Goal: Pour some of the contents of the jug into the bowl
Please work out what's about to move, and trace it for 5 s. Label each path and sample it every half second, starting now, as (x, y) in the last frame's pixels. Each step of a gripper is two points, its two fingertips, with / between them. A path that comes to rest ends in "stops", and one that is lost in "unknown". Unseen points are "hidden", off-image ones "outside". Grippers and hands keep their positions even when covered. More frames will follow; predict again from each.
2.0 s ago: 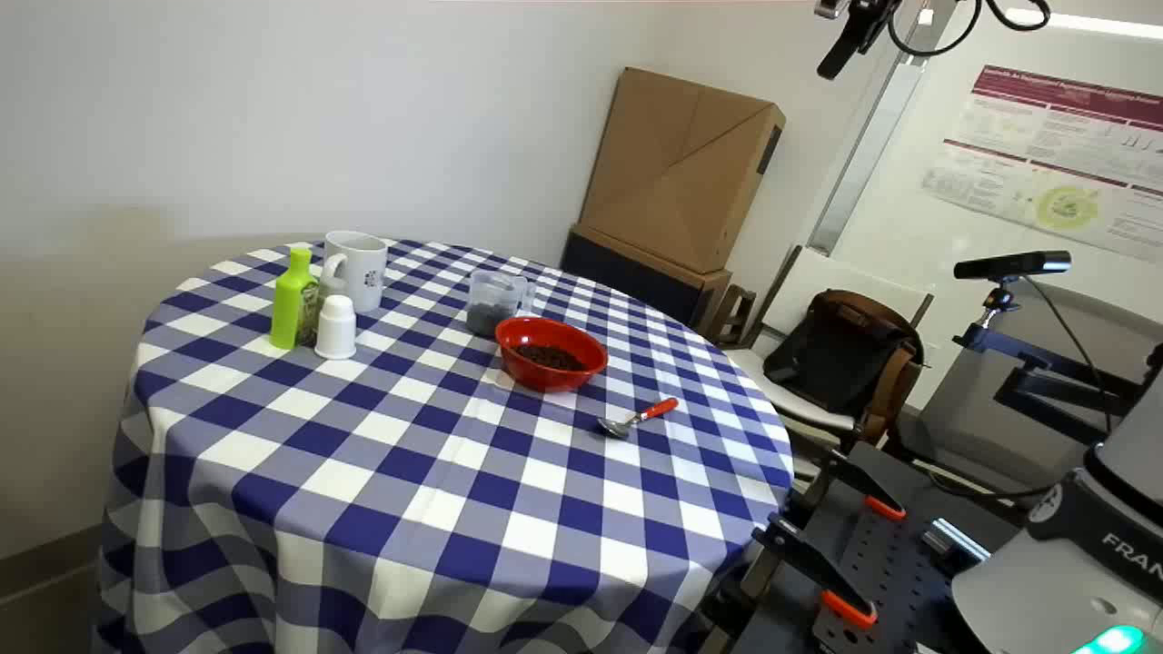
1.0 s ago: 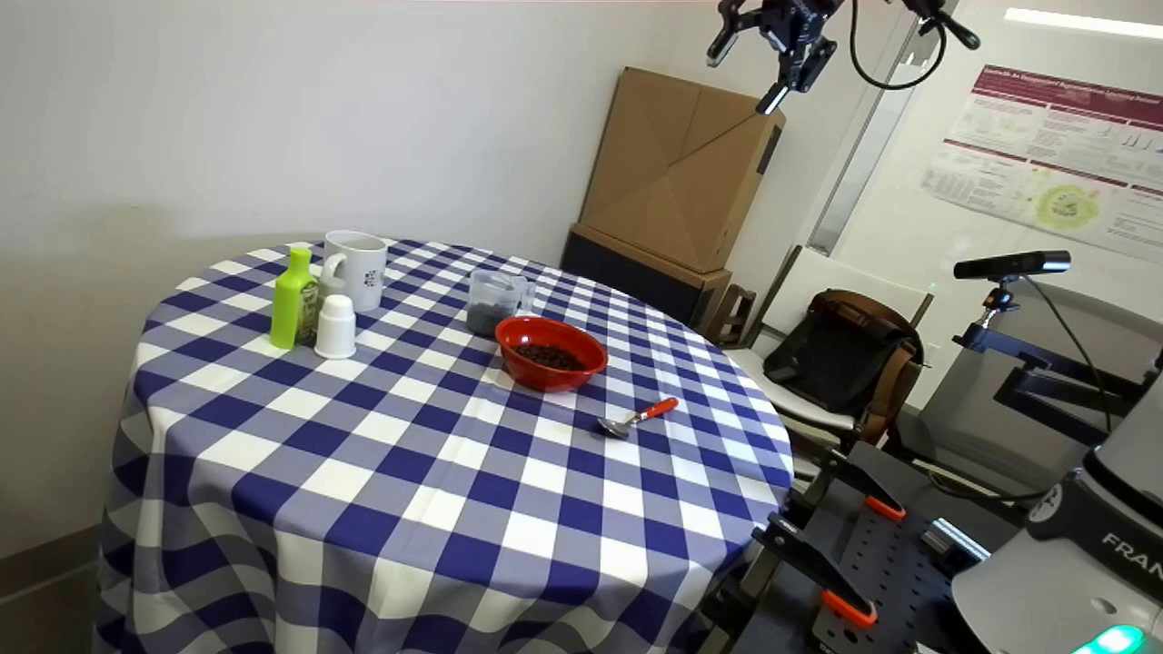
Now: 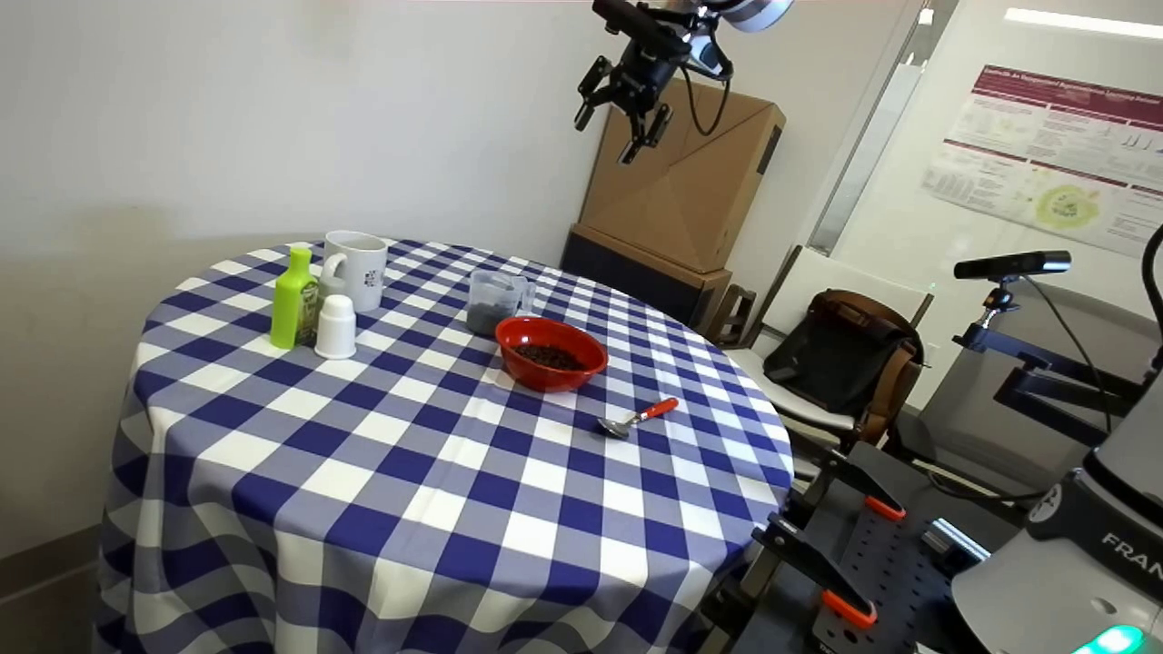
clear plastic jug: (496, 303) (496, 303) (496, 303) (496, 303) (496, 303) (496, 303) (496, 303) (498, 303) (507, 302) (533, 287) (575, 259)
gripper: (619, 163)/(580, 130) (612, 202)/(586, 171) (602, 241)/(579, 214) (584, 260)/(560, 234) (560, 276)/(536, 251) (546, 285)/(522, 260) (540, 298)/(518, 277) (527, 300)/(520, 292) (537, 299)/(530, 292) (557, 282)/(547, 276) (595, 244)/(584, 238)

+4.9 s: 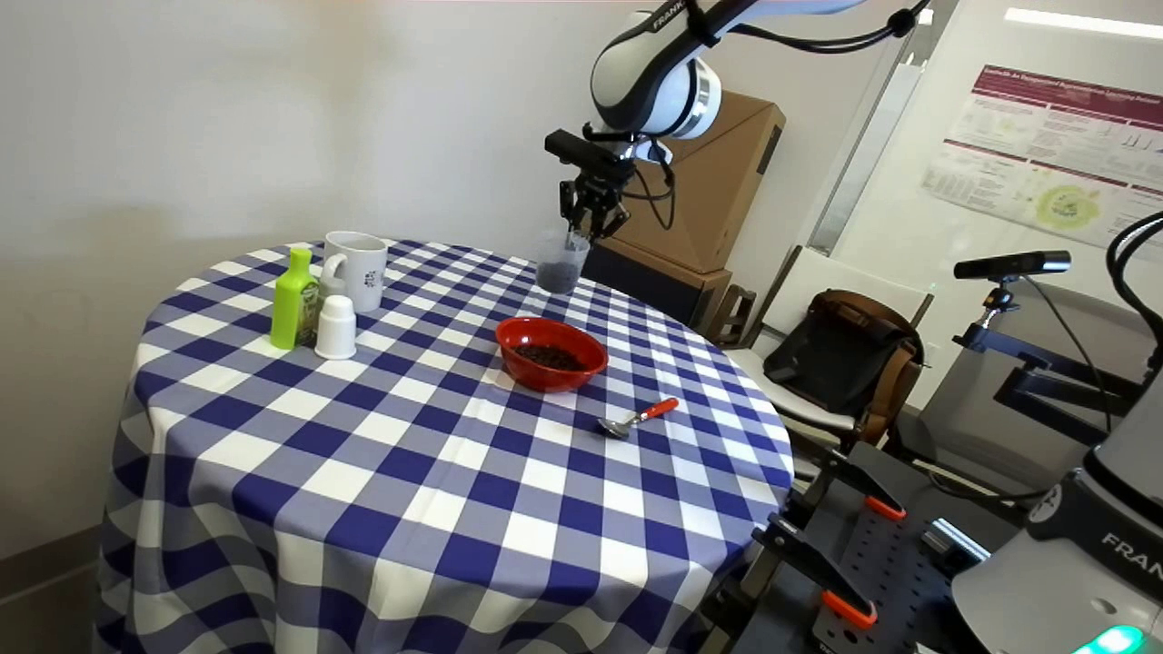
clear plastic jug: (561, 262) (605, 253) (610, 245) (611, 239) (619, 249) (623, 248) (622, 234) (622, 221) (615, 204) (604, 186) (599, 196)
gripper: (583, 252)/(572, 245) (630, 240)/(618, 234) (641, 236)/(628, 227) (633, 206)/(621, 196) (643, 225)/(628, 215) (652, 225)/(637, 215) (659, 212)/(644, 202) (642, 181)/(626, 172) (633, 159)/(617, 150) (624, 136)/(607, 126) (618, 146)/(602, 137)

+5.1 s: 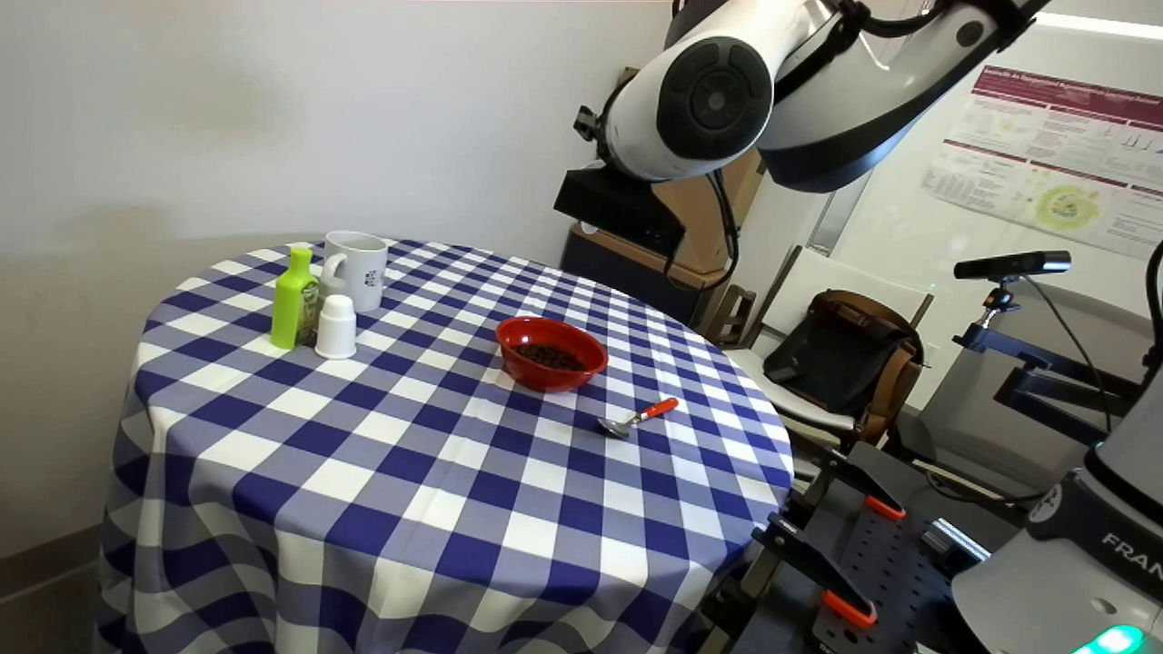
clear plastic jug: (598, 198) (591, 212) hidden hidden hidden hidden (589, 252) (580, 246) (578, 241) (578, 237) (593, 254)
gripper: (617, 148)/(601, 140) (608, 163)/(592, 156) (596, 159)/(580, 152) (588, 165)/(571, 159) (585, 188)/(569, 183) (592, 217)/(576, 214) (590, 227)/(574, 224) (582, 218)/(566, 214) (581, 207)/(564, 203) (582, 204)/(565, 201) (598, 223)/(582, 220)

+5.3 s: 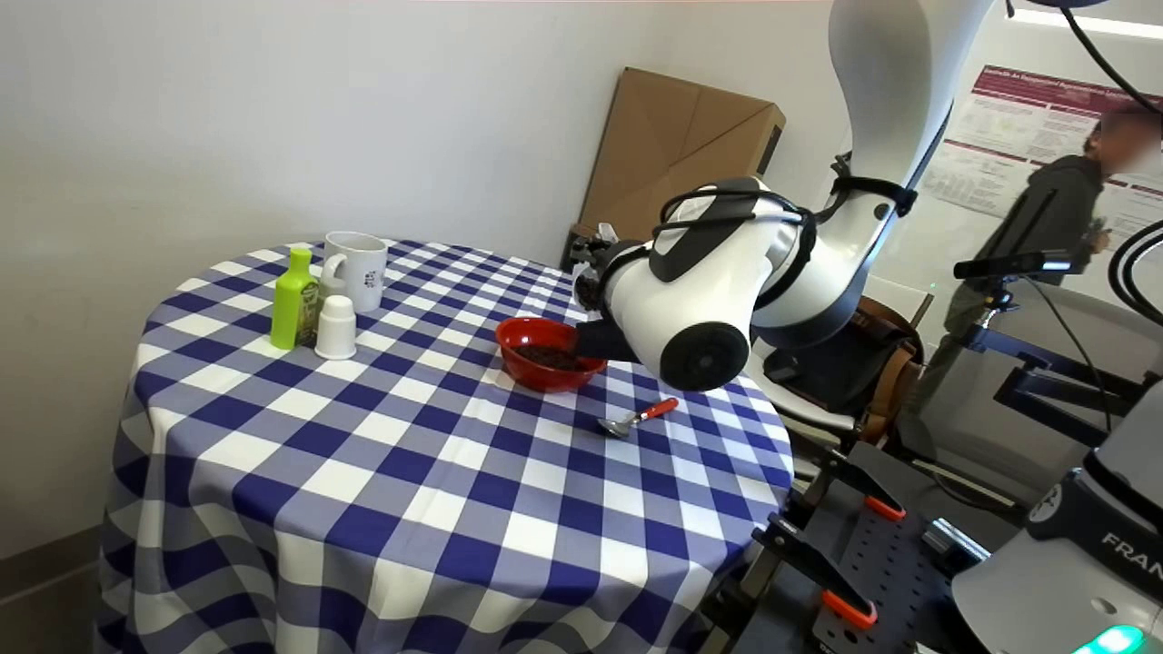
clear plastic jug: (603, 265) (603, 281) (584, 273) (588, 226) (610, 235) (620, 270) (622, 298) (619, 312) (616, 323) stops
gripper: (607, 241)/(591, 238) (607, 259)/(591, 255) (599, 260)/(585, 253) (608, 207)/(597, 196) (643, 220)/(634, 211) (646, 265)/(638, 258) (653, 297)/(645, 291) (642, 323)/(634, 316) (651, 315)/(631, 296) (669, 249)/(631, 222) (688, 216)/(632, 187)

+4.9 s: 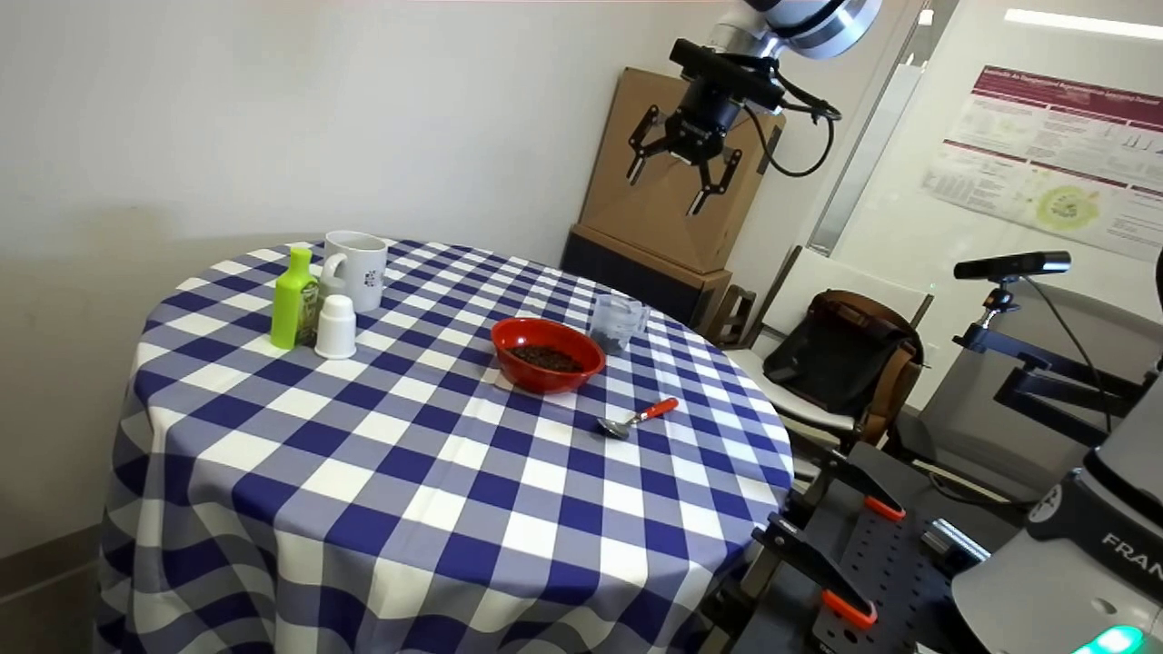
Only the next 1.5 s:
gripper: (685, 216)/(632, 187) (714, 205)/(649, 181) (727, 171)/(673, 155) (718, 142)/(680, 128)

